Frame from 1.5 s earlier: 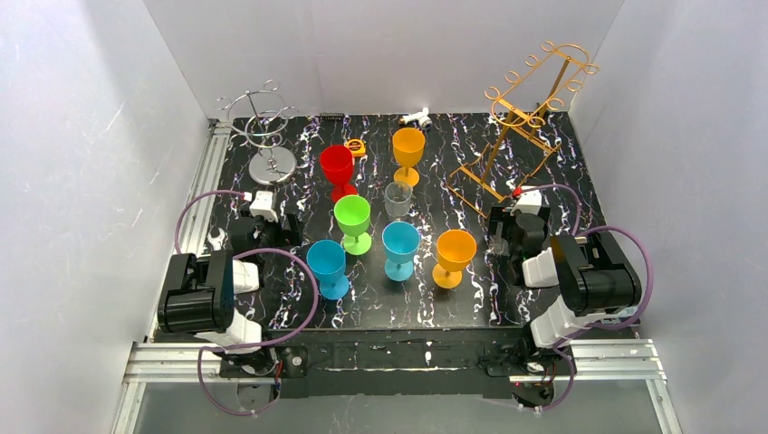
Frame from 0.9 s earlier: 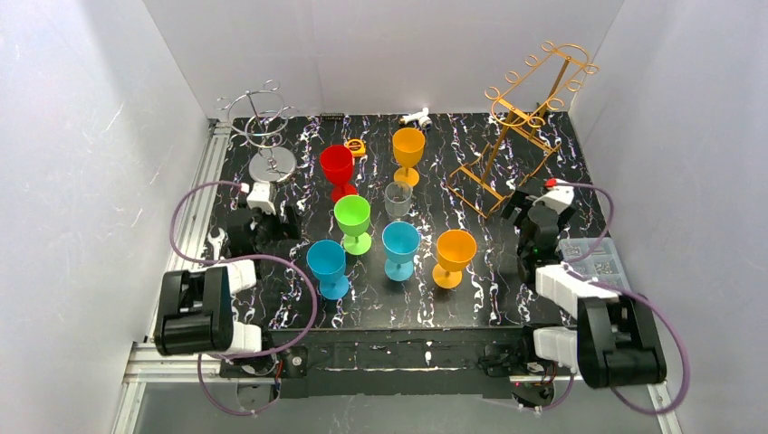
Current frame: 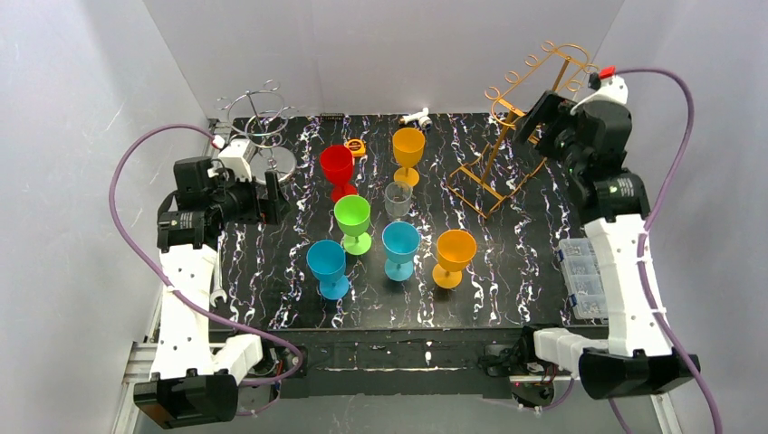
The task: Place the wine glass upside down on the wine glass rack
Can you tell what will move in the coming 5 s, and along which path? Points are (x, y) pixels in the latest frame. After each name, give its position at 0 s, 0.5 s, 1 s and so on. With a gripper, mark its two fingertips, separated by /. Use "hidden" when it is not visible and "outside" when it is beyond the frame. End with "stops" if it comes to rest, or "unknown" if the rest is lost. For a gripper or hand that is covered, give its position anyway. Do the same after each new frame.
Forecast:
orange wire wine glass rack: (520, 131) (520, 131) (520, 131) (516, 134) (507, 142) (494, 152) (488, 159) (489, 164) stops
robot's left gripper: (258, 202)/(291, 208) (260, 198)/(293, 203) (262, 195)/(294, 201) (264, 195)/(295, 201) (265, 194)/(296, 201) (273, 192)/(301, 199) (273, 191)/(302, 200) (274, 197)/(302, 207) (275, 199)/(302, 210) stops
robot's right gripper: (520, 120)/(557, 136) (531, 100)/(560, 123) (541, 98)/(556, 121) (540, 95)/(540, 97) (522, 118)/(522, 119) (502, 133)/(502, 134) (486, 139)/(495, 162) (477, 170)/(502, 193) (460, 161)/(493, 178) (459, 153)/(495, 168) (435, 214)/(466, 215)

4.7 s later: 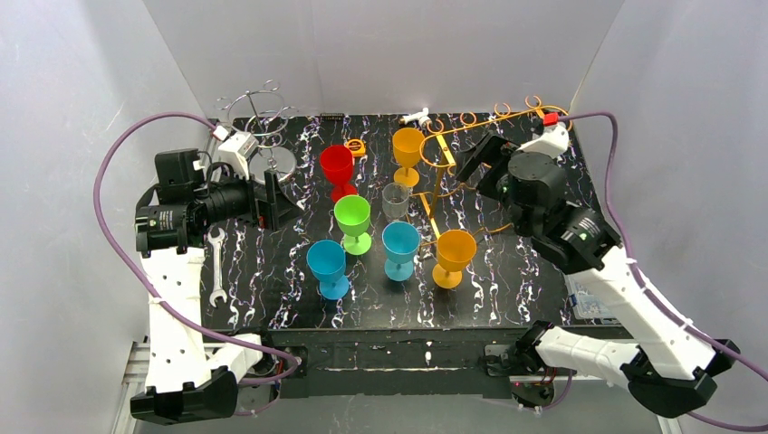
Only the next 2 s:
robot's right gripper: (460, 154)/(496, 169) (430, 220)/(460, 219) (400, 240)/(430, 230) (410, 228)/(422, 225) (412, 236)/(413, 235)

